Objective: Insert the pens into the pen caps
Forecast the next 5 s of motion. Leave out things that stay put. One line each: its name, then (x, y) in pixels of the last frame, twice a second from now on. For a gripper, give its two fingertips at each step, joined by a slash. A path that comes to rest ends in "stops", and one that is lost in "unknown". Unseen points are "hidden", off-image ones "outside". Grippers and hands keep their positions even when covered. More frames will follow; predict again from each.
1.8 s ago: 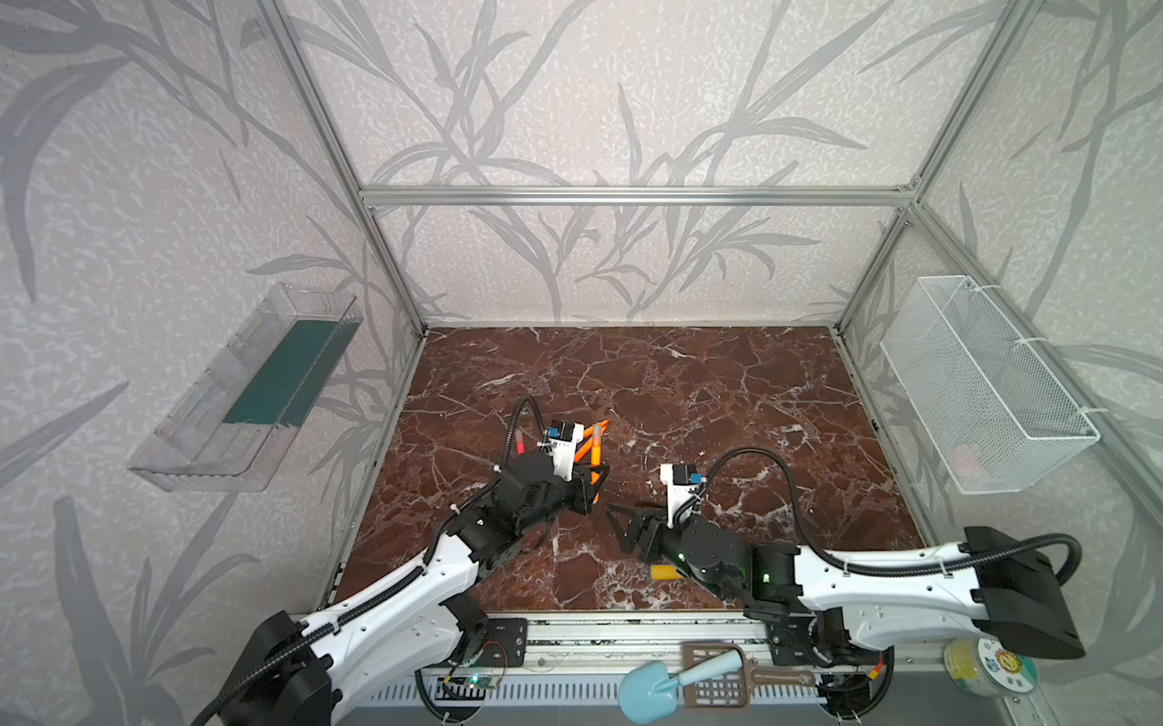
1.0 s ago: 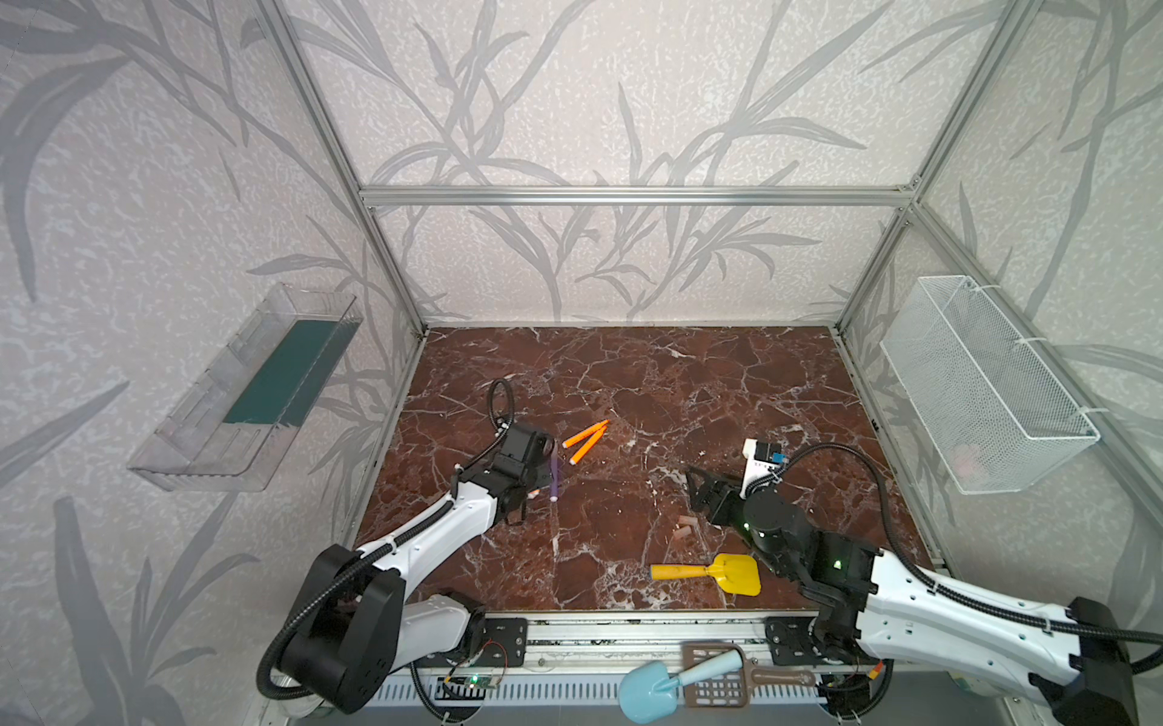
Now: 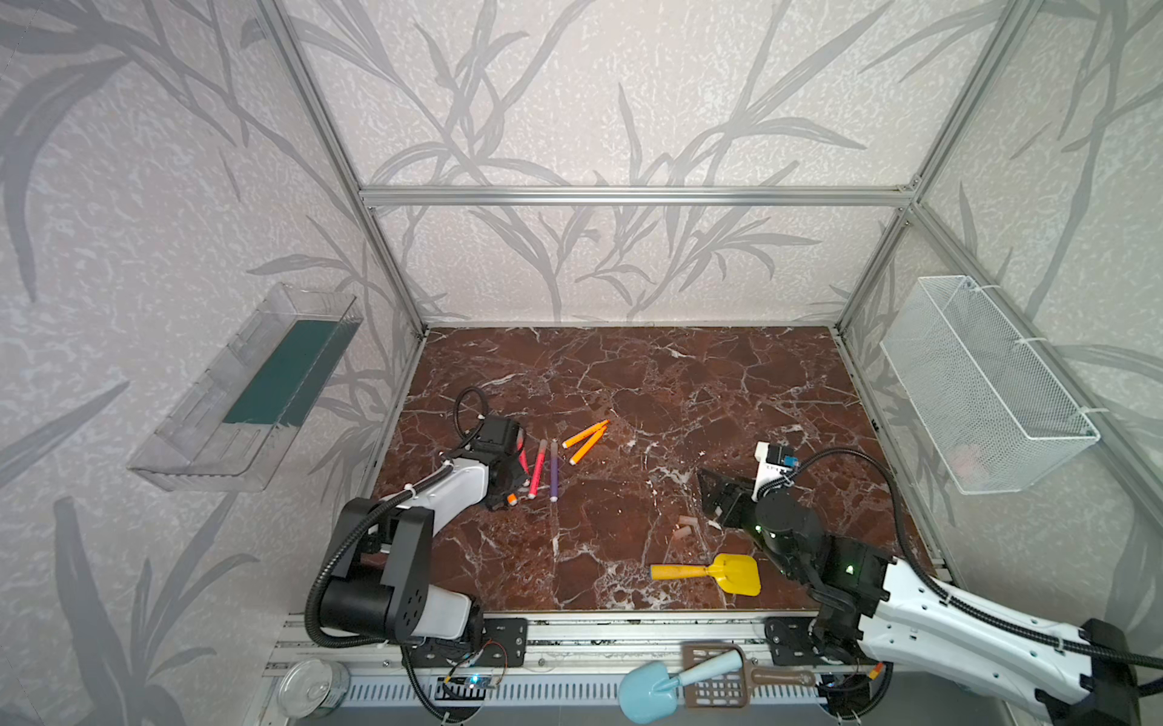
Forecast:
orange pen: (520, 495) (520, 492) (520, 483) hidden (547, 477) stops
robot's left gripper: (502, 487)/(507, 483) (498, 483)/(512, 474) (504, 469)/(523, 459) (536, 464)/(544, 462) (542, 473)/(553, 469) (543, 463)/(558, 459) (574, 461)/(593, 461) (586, 461)/(605, 463) (581, 457)/(603, 461) (567, 452)/(594, 457) (578, 454)/(597, 457)
robot's right gripper: (700, 470)/(735, 477) (709, 466)/(744, 474) (710, 465)/(746, 473) (710, 465)/(746, 473) (681, 481)/(712, 485) (678, 471)/(709, 474) (734, 449)/(769, 461) (769, 451)/(809, 471) (770, 459)/(811, 478) stops

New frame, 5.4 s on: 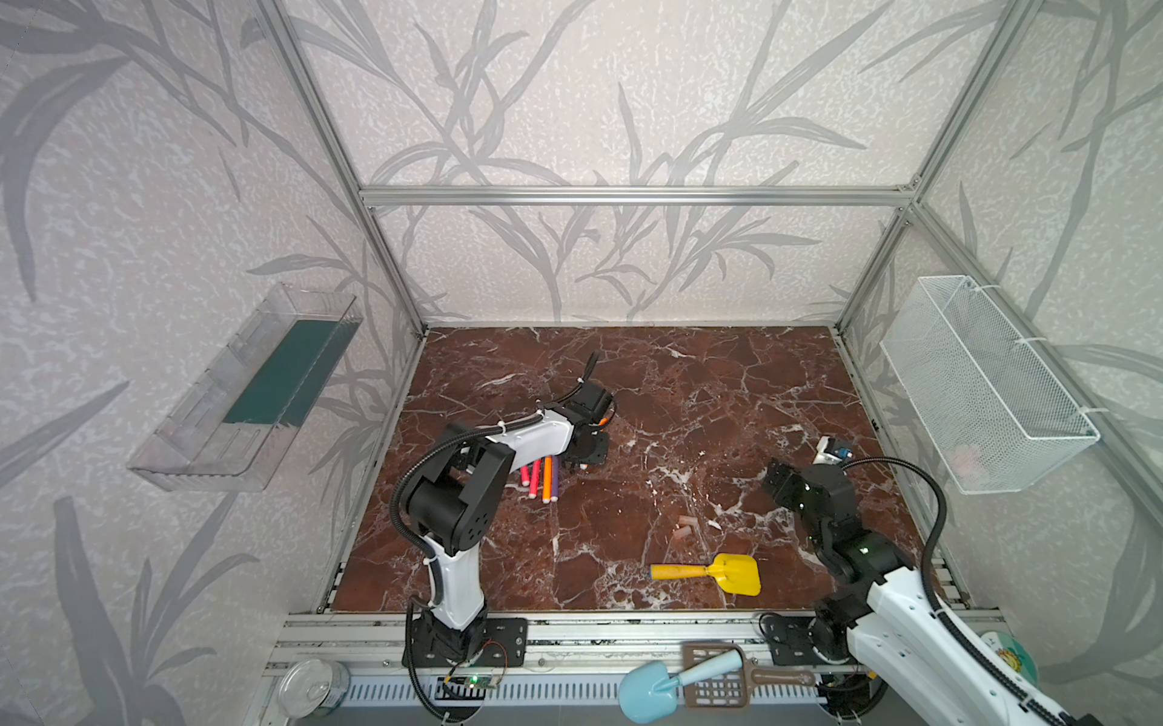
orange pen: hidden hidden (622, 446) (631, 456) (640, 465) (644, 466) (641, 466) (637, 468) (636, 468) (635, 468) (618, 455)
robot's left gripper: (586, 454)/(596, 456) (594, 458)/(599, 459) (616, 462)/(621, 463) (628, 471)/(633, 473) (637, 474)/(642, 476) (642, 476)/(647, 479) (638, 473)/(651, 480) (638, 471)/(650, 478) (638, 472)/(644, 476) (640, 474)/(644, 477) (625, 464)/(631, 466)
robot's right gripper: (772, 461)/(812, 479) (772, 460)/(812, 479) (729, 459)/(758, 472) (673, 454)/(696, 466) (650, 440)/(669, 450) (645, 442)/(651, 445) (641, 445)/(645, 447) (635, 448)/(639, 451) (633, 449)/(636, 452) (632, 448)/(634, 451) (645, 452)/(669, 465)

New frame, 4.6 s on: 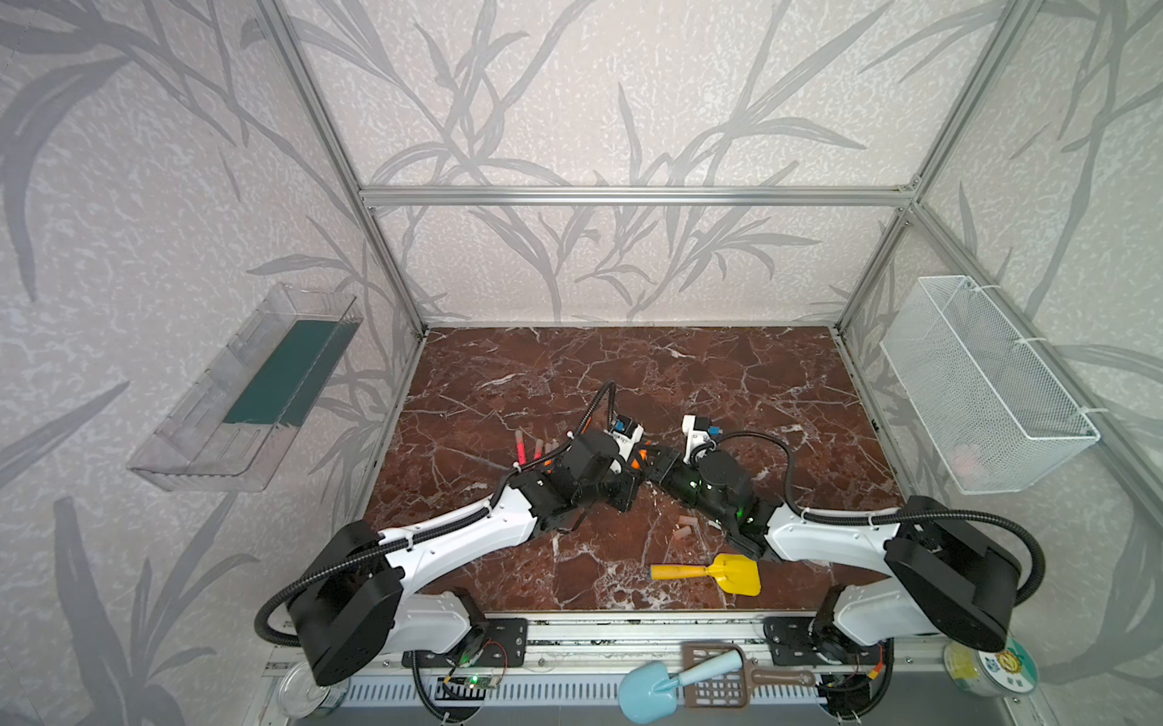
orange pen: (634, 468) (613, 452) (602, 448) stops
robot's left gripper: (639, 474)/(645, 477) (614, 460)/(619, 462) (602, 458)/(608, 459) stops
robot's right gripper: (631, 448)/(635, 453) (659, 455)/(687, 466) (684, 494)/(710, 498) (679, 505)/(702, 507) (677, 513)/(708, 514) (691, 520)/(710, 521) (700, 518)/(719, 519) (692, 499)/(710, 501) (684, 478)/(702, 481) (662, 463)/(679, 466) (647, 462)/(677, 465)

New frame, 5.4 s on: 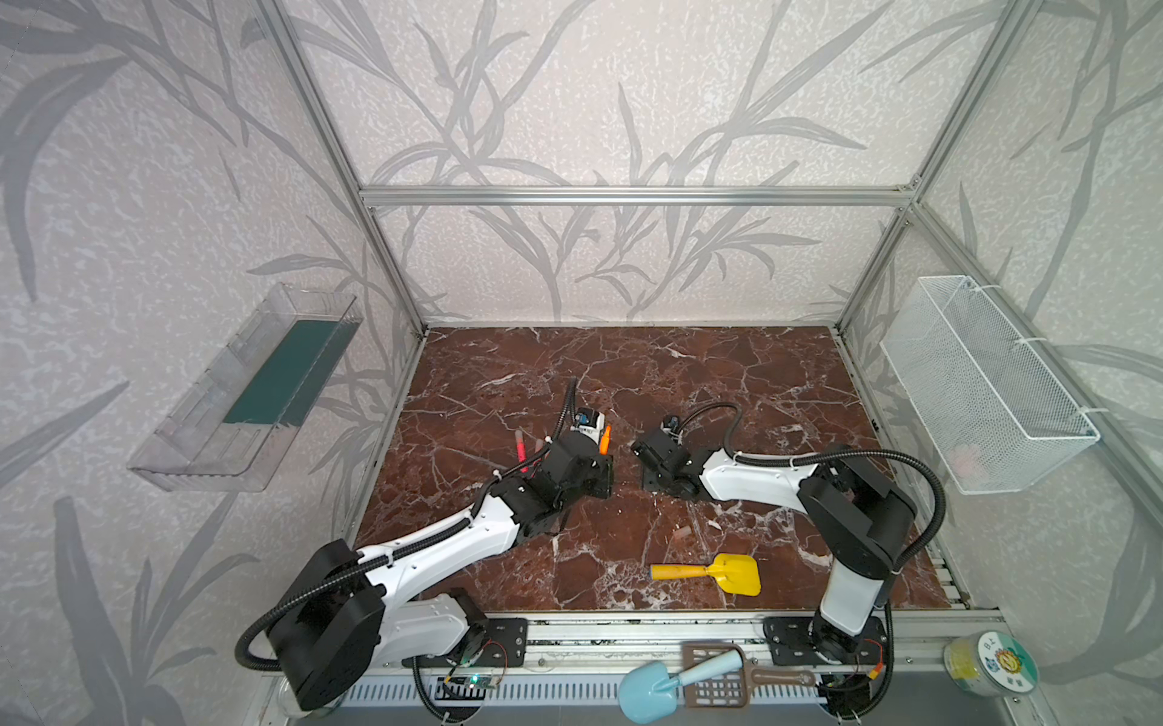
orange pen: (603, 448) (603, 448) (603, 448) (603, 448) (603, 448) (603, 448) (608, 450) (630, 458) (648, 466) stops
translucent pen cap: hidden hidden hidden hidden hidden hidden hidden hidden (696, 424) (670, 418) (664, 429)
robot's left gripper: (605, 458)/(611, 459) (605, 458)/(611, 459) (606, 458)/(611, 459) (606, 457)/(611, 458) (606, 457)/(611, 458) (606, 457)/(611, 458) (608, 459)/(614, 460) (639, 468)/(644, 470) (656, 481)/(661, 483) stops
robot's right gripper: (647, 471)/(675, 473) (661, 477)/(679, 479) (673, 486)/(695, 489) (668, 480)/(686, 481) (674, 476)/(688, 477) (673, 475)/(681, 476) (680, 477)/(687, 478) (710, 440)/(716, 442) (696, 411)/(702, 413) (667, 400)/(672, 401) (665, 410)/(670, 412)

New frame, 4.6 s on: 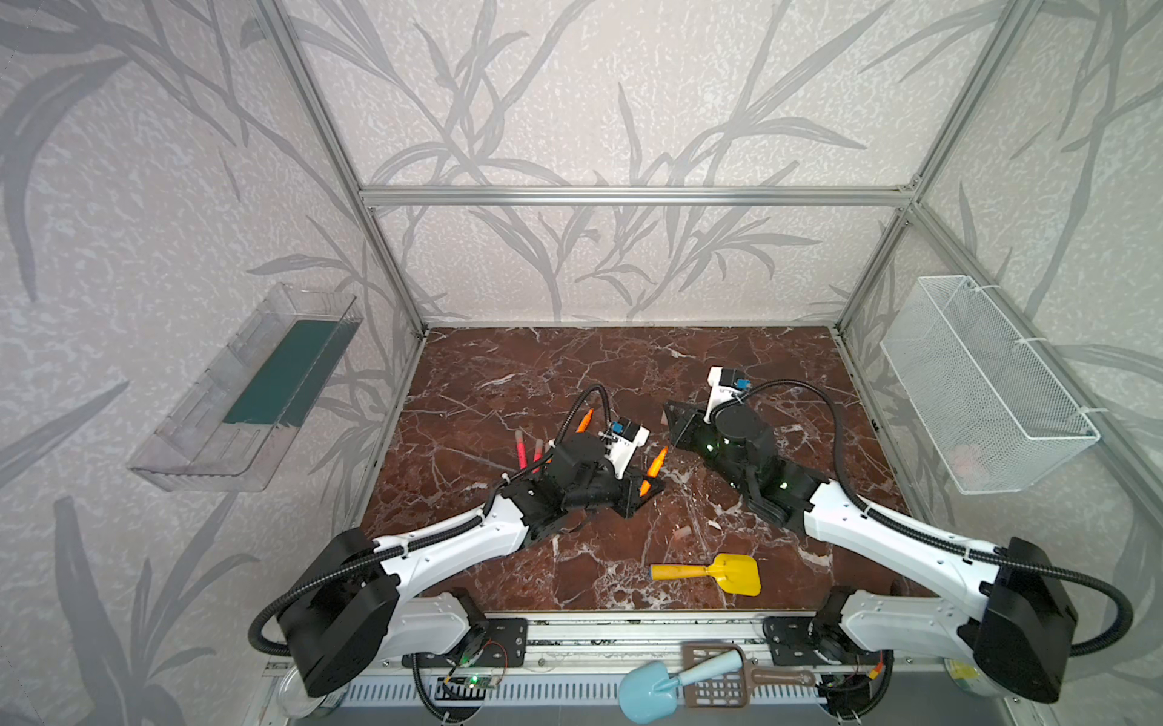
translucent pen cap: (665, 419) (663, 432) (660, 437) (661, 439) (661, 441) (660, 444) (661, 434) (658, 436) (656, 439) (651, 452) (648, 453)
robot's right gripper: (665, 402)/(670, 403) (664, 414)/(669, 416) (660, 422)/(664, 424) (664, 424)/(668, 426) (665, 422)/(669, 424) (661, 434)/(665, 435) (664, 417)/(668, 419) (662, 419)/(666, 421) (657, 424)/(662, 426) (652, 439)/(656, 441) (648, 447)/(651, 449)

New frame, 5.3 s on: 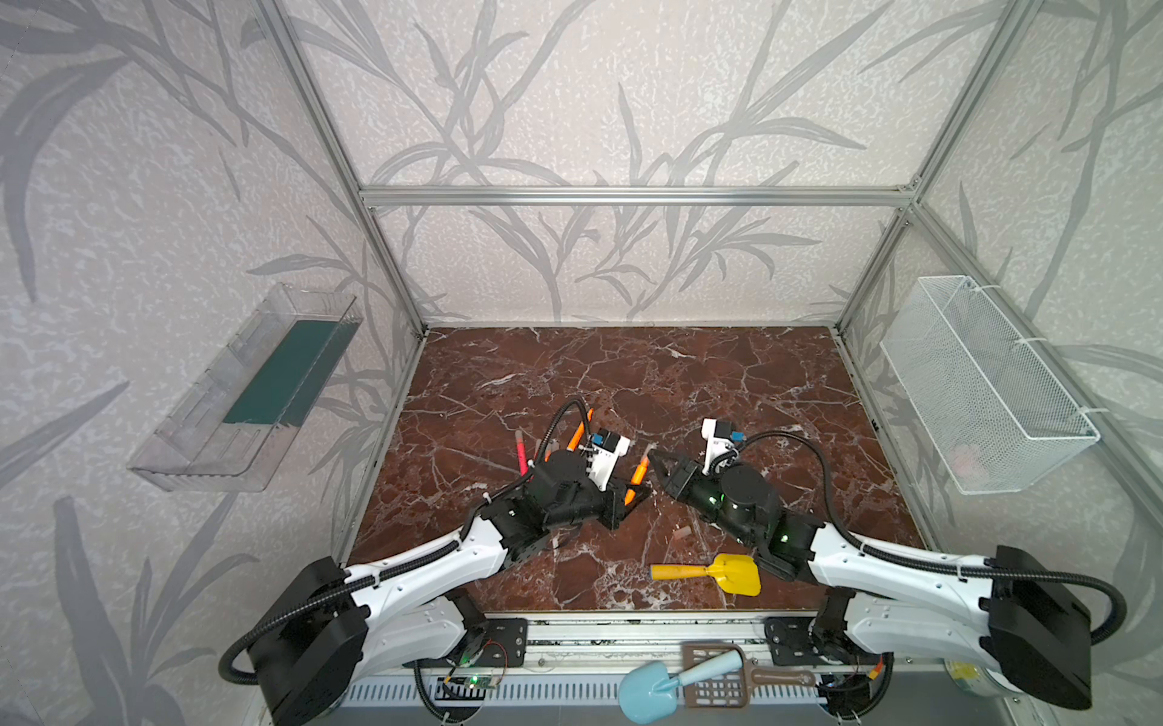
orange pen: (636, 481) (636, 472) (634, 472) (633, 472) (632, 474) (632, 483) (628, 490) (625, 498) (620, 496) (606, 476) (580, 446)
translucent pen cap: (647, 454) (647, 445) (643, 446) (642, 447) (642, 450) (643, 459) (639, 467) (636, 474) (630, 472) (614, 451) (581, 425)
robot's left gripper: (644, 487)/(648, 490) (645, 479)/(649, 481) (645, 478)/(649, 481) (645, 478)/(649, 480) (643, 478)/(647, 481) (641, 489)/(645, 492) (632, 497)/(637, 500) (632, 501)/(636, 504) (629, 510)/(632, 513) (613, 472)/(618, 474) (572, 456)/(577, 455)
robot's right gripper: (650, 452)/(655, 455) (657, 461)/(666, 465) (646, 427)/(665, 432) (633, 418)/(645, 422) (631, 427)/(636, 429) (631, 442)/(636, 443) (626, 450)/(631, 452) (624, 454)/(629, 455) (623, 464)/(628, 465) (618, 479)/(638, 482) (680, 446)/(712, 457)

